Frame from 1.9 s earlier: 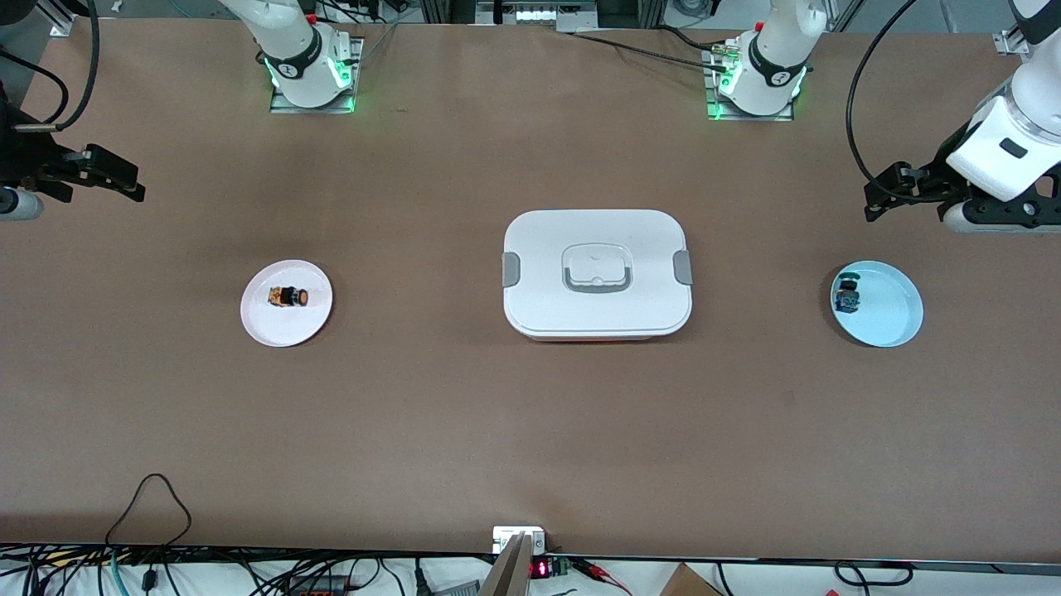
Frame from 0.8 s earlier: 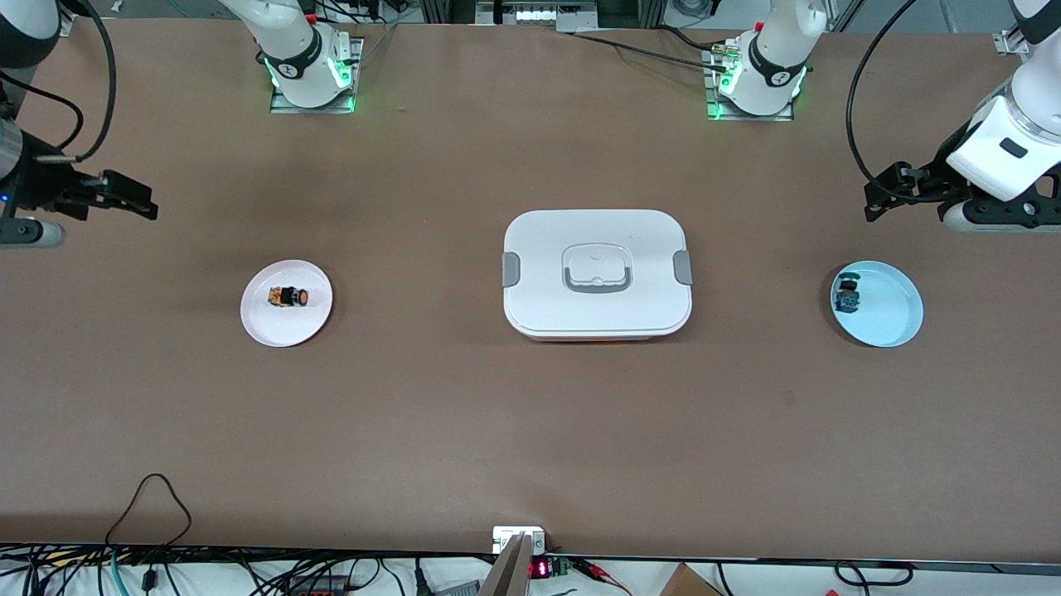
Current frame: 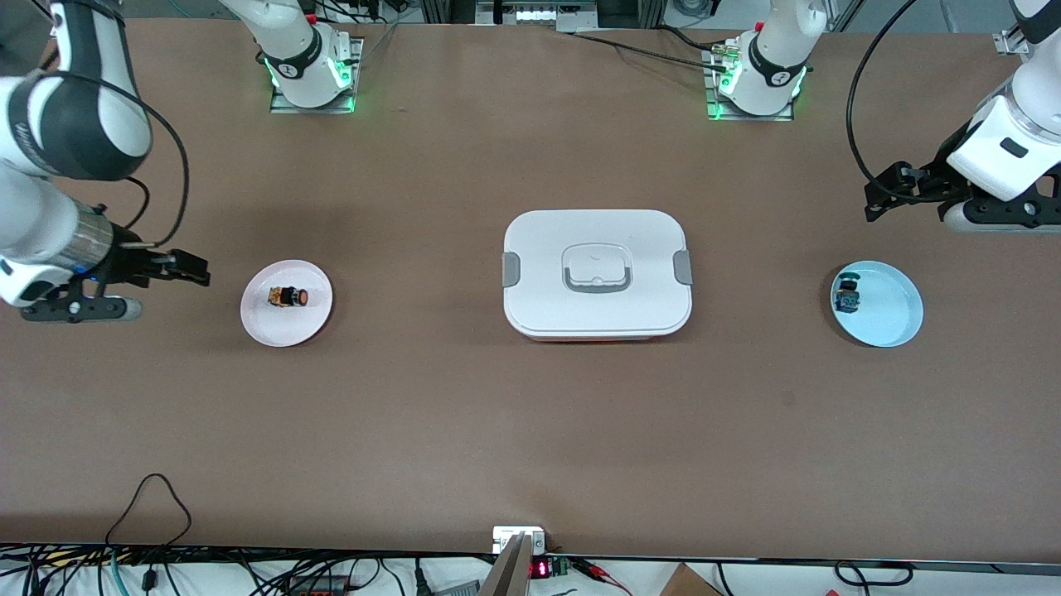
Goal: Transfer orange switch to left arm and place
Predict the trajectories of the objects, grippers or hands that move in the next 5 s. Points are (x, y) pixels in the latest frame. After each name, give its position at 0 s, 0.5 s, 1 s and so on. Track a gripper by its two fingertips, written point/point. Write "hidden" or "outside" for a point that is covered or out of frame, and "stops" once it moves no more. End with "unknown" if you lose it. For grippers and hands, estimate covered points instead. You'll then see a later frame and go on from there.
robot's right gripper: (149, 281)/(205, 280) (201, 289)/(249, 288) (228, 285)/(273, 284) (253, 287)/(295, 285) (258, 289)/(300, 288) (260, 291)/(301, 290) (263, 294)/(303, 293) (265, 294)/(305, 293) (271, 296)/(301, 296) (253, 308)/(285, 307) (241, 314)/(276, 305)

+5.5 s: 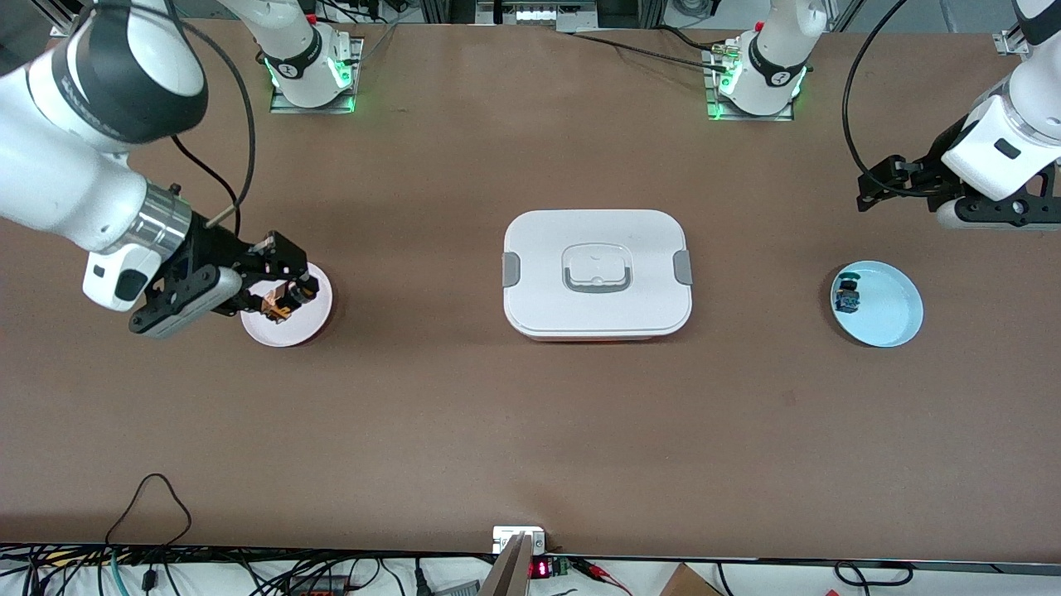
orange and black switch: (290, 298) (389, 250) (470, 214) (520, 196) (570, 179) (583, 175) (582, 175) (587, 178) (602, 185) (628, 195) (712, 221)
robot's left gripper: (862, 206)/(926, 206) (826, 174)/(882, 179) (755, 112)/(791, 134) (696, 114)/(708, 143) (639, 156)/(637, 180) (613, 171)/(614, 191) (585, 168)/(590, 185) (576, 170)/(580, 179) (579, 170)/(582, 180) (617, 190)/(627, 201) (695, 211)/(713, 226)
robot's right gripper: (277, 310)/(314, 287) (392, 274)/(415, 227) (486, 240)/(490, 184) (557, 217)/(556, 161) (591, 205)/(590, 148) (595, 203)/(595, 146) (595, 205)/(594, 148) (594, 206)/(594, 149) (585, 219)/(586, 144) (538, 244)/(543, 170) (434, 270)/(433, 203)

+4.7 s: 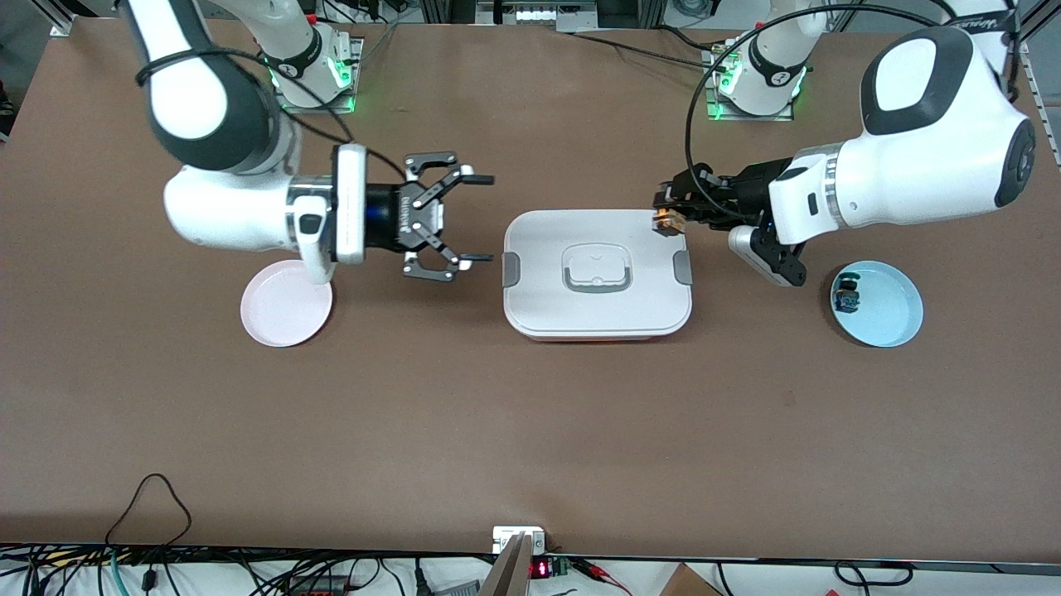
orange and black switch: (670, 210) (747, 229) hidden hidden (909, 306) (896, 306) (892, 306) stops
robot's left gripper: (655, 201)/(670, 213) (734, 224)/(753, 240) (839, 252)/(852, 274) (917, 299)/(920, 321) (910, 297)/(912, 317) (896, 299)/(897, 317) (892, 299)/(893, 317) (892, 299)/(893, 317) (887, 297)/(888, 316) (893, 286)/(894, 326) (912, 262)/(915, 309)
robot's right gripper: (495, 253)/(496, 182) (401, 282)/(404, 217) (377, 276)/(391, 222) (337, 263)/(370, 235) (271, 241)/(320, 233) (157, 241)/(218, 238) (120, 238)/(181, 240) (115, 246)/(177, 247) (109, 251)/(172, 252) (97, 241)/(162, 242) (94, 231)/(159, 231)

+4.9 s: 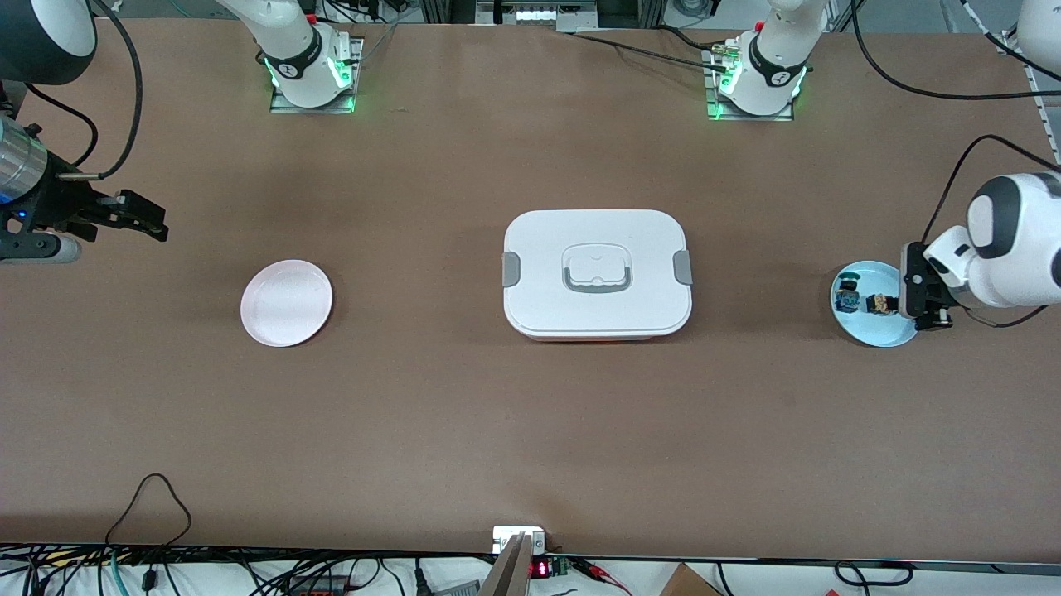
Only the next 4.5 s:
robot's left gripper: (907, 268)/(907, 313) (898, 246)/(912, 296) (858, 218)/(897, 258) (846, 210)/(903, 239) (872, 259)/(939, 263) (866, 228)/(933, 224) stops

